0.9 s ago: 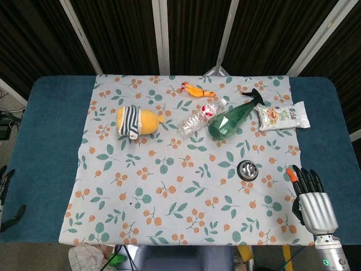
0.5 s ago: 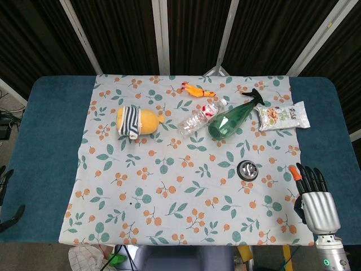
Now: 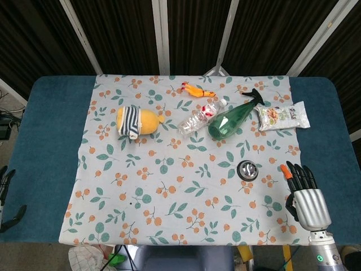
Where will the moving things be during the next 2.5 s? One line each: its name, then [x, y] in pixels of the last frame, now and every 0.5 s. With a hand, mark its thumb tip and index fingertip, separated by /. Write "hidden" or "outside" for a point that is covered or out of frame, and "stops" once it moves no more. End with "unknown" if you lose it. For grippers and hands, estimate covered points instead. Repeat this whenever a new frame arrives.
right robot hand: [291, 195]/[283, 166] [262, 182]/[251, 158] [244, 172]/[236, 150] [243, 174]/[235, 154] [250, 169]/[241, 145] [254, 165]/[244, 139]

